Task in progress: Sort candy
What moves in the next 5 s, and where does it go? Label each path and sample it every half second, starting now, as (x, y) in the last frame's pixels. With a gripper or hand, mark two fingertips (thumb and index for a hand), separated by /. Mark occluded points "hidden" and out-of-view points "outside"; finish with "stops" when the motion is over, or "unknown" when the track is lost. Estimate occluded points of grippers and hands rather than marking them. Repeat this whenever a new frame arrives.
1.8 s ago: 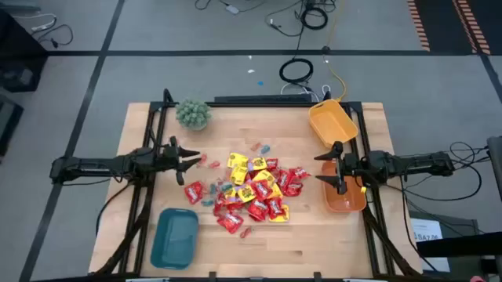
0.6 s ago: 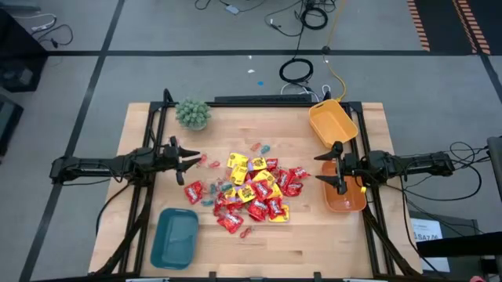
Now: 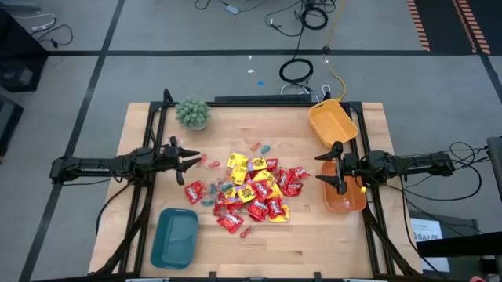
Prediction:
yellow plastic bin: (333, 123) (333, 123) (333, 123) (333, 123) (333, 123) (333, 123) (333, 123) (333, 123) (331, 123) (325, 122) (314, 122)
robot's right gripper: (315, 176)/(313, 159) (316, 166)/(315, 153) (327, 137)/(329, 129) (332, 115)/(339, 111) (333, 105)/(348, 105) (336, 107)/(348, 106) (333, 108)/(345, 107) (337, 110)/(347, 108) (340, 119)/(346, 117) (339, 117)/(339, 117) (319, 121)/(319, 121)

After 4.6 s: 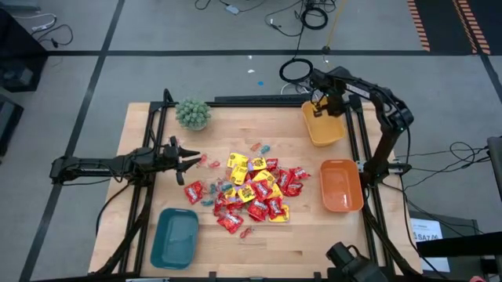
yellow plastic bin: (323, 121) (311, 122) (300, 124) (288, 125) stops
orange plastic bin: (342, 185) (342, 185) (342, 185) (342, 185) (342, 185) (342, 185) (342, 185) (342, 185) (332, 186) (325, 175) (315, 130)
robot's right gripper: (337, 116)/(337, 116) (311, 122)/(311, 122) (303, 124)/(303, 124) (302, 123)/(303, 123) (307, 121)/(311, 121) (334, 132)/(342, 132) (340, 158)/(346, 151) (331, 164)/(333, 157) (333, 164)/(333, 163) (330, 146)/(330, 146) (332, 111)/(332, 111)

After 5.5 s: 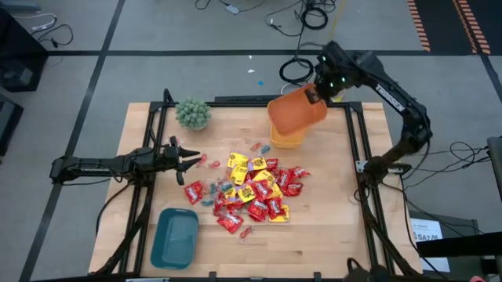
orange plastic bin: (297, 109) (316, 86) (334, 79) (346, 112) (334, 124) (327, 126) stops
hand on the right: outside outside outside outside (369, 271)/(381, 275) (364, 266)/(375, 268) (359, 262)/(371, 262) outside outside outside outside
robot's right gripper: (318, 94)/(318, 94) (332, 65)/(332, 65) (354, 55)/(354, 55) (353, 92)/(353, 92) (331, 102)/(331, 102) (321, 107)/(321, 107) (320, 107)/(320, 106) (323, 106)/(323, 102) (324, 98)/(328, 94) (267, 115)/(269, 113) (225, 169)/(226, 164)

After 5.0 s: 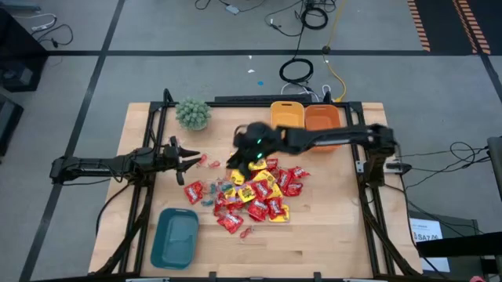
teal plastic bin: (175, 238) (175, 238) (175, 238) (175, 238) (177, 239) (202, 244) (248, 190) (243, 165) (239, 141) (237, 122) (240, 125)
robot's right gripper: (225, 169)/(226, 164) (207, 195)/(208, 184) (199, 205)/(200, 191) (188, 213)/(192, 202) (194, 216)/(197, 206) (199, 210)/(199, 210) (258, 151)/(258, 151) (256, 89)/(256, 89) (248, 90)/(248, 90) (250, 105)/(251, 105) (251, 108)/(254, 105)

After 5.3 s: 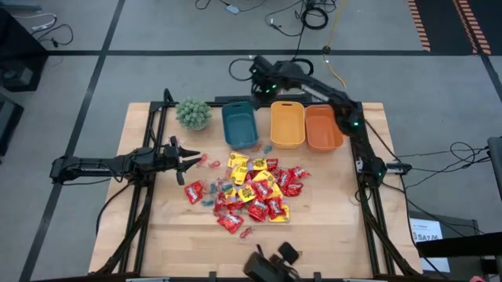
robot's left gripper: (201, 154)/(202, 159) (201, 155)/(201, 161) (199, 152)/(199, 158) (200, 142)/(202, 147) (218, 125)/(220, 130) (211, 116)/(220, 124) (212, 123)/(221, 129) (183, 132)/(197, 138) (172, 139)/(187, 144) (169, 140)/(184, 141) (174, 144)/(178, 144)
robot's right gripper: (260, 100)/(265, 96) (280, 99)/(286, 95) (285, 150)/(292, 146) (265, 204)/(269, 202) (294, 207)/(296, 204) (319, 197)/(320, 194) (326, 192)/(328, 189) (317, 184)/(319, 182) stops

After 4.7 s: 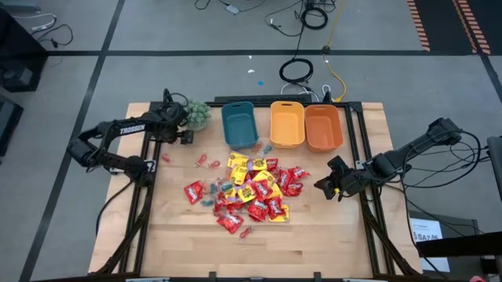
small red wrapped candy: (174, 141) hidden hidden hidden (248, 128) (246, 131) (246, 131) (246, 131) (245, 130) (243, 129) (242, 128)
hand on the left: outside outside outside outside outside outside outside (249, 268)/(225, 257) (245, 268)/(222, 260) (238, 267)/(217, 265) (231, 267)/(212, 270)
robot's left gripper: (170, 141)/(183, 142) (175, 148)/(176, 148) (183, 140)/(183, 140) (231, 111)/(232, 112) (242, 114)/(246, 118) (241, 106)/(242, 113) (249, 108)/(247, 115) (259, 116)/(254, 121) (257, 122)/(252, 126) (253, 123)/(252, 123) (252, 108)/(252, 109)

